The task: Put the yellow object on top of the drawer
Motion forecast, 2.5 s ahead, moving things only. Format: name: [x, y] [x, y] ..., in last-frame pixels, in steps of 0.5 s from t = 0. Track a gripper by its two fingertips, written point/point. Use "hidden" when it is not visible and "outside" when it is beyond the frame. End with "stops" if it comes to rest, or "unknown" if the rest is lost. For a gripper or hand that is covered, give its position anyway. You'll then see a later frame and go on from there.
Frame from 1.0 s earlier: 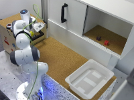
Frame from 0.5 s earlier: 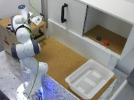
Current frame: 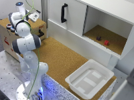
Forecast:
gripper: [27, 24]/[26, 26] [28, 23]/[26, 25] [28, 22]/[26, 24] [32, 21]/[25, 24] [33, 22]/[26, 25] [33, 22]/[26, 25]

